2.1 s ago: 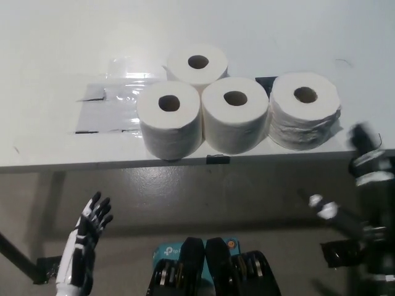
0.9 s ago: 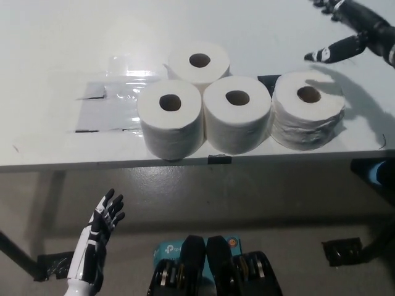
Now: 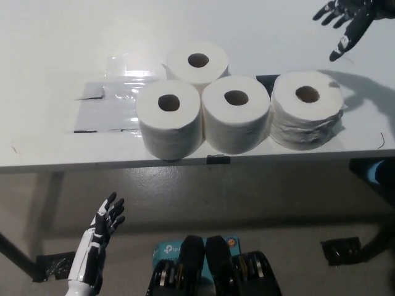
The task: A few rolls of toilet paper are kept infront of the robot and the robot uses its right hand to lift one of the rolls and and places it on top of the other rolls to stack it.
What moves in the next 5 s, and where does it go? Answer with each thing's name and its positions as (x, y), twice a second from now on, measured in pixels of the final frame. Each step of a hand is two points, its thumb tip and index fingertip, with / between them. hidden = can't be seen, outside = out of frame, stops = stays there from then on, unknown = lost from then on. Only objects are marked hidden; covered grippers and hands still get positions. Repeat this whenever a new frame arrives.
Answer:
wrinkled white toilet paper roll: (306, 110) (306, 110) (306, 110) (306, 110) (306, 110) (306, 110) (306, 110) (305, 110) (303, 110) (307, 99) (326, 87)
left robot hand: (98, 215)/(114, 194) (98, 215)/(115, 194) (99, 214)/(115, 193) (99, 214)/(115, 192) (99, 215)/(115, 194) (99, 215)/(115, 194) (99, 215)/(116, 194) (99, 215)/(116, 194) (99, 216)/(115, 195) (92, 214)/(108, 192) (87, 212)/(103, 191)
right robot hand: (331, 59)/(314, 18) (318, 69)/(299, 30) (308, 88)/(289, 48) (308, 88)/(289, 47) (314, 87)/(296, 46) (317, 84)/(294, 51) (315, 92)/(296, 58) (309, 98)/(300, 65) (302, 98)/(304, 69) (314, 88)/(329, 67) (344, 89)/(353, 82)

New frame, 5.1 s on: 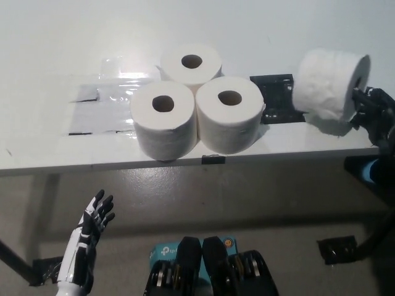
wrinkled white toilet paper roll: (331, 85) (324, 65) (302, 49) (293, 39) (270, 41) (248, 43) (241, 41) (237, 48) (235, 54) (233, 57) (227, 60)
right robot hand: (351, 90)/(357, 86) (338, 81)/(343, 76) (313, 68)/(312, 64) (306, 52)/(304, 53) (287, 49)/(285, 53) (268, 47)/(267, 53) (261, 41)/(263, 46) (256, 44)/(263, 42) (253, 47)/(264, 40) (250, 48)/(262, 36) (242, 47)/(253, 30)

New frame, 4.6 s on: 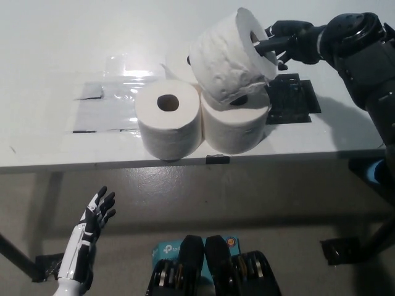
wrinkled white toilet paper roll: (233, 57) (226, 60) (213, 69) (202, 76) stops
left robot hand: (87, 208)/(105, 187) (89, 207)/(106, 186) (90, 206)/(108, 185) (92, 205)/(109, 183) (93, 203)/(111, 181) (95, 199)/(113, 178) (98, 186)/(116, 166) (101, 172)/(118, 152) (99, 175)/(116, 155) (94, 194)/(111, 174) (91, 208)/(108, 188)
right robot hand: (250, 48)/(261, 35) (239, 46)/(251, 28) (223, 50)/(230, 23) (210, 52)/(211, 18) (207, 50)/(202, 16) outside (296, 39)/(307, 0) (324, 105)/(343, 54) (315, 187)/(345, 126) (272, 217)/(303, 151) (246, 221)/(276, 152)

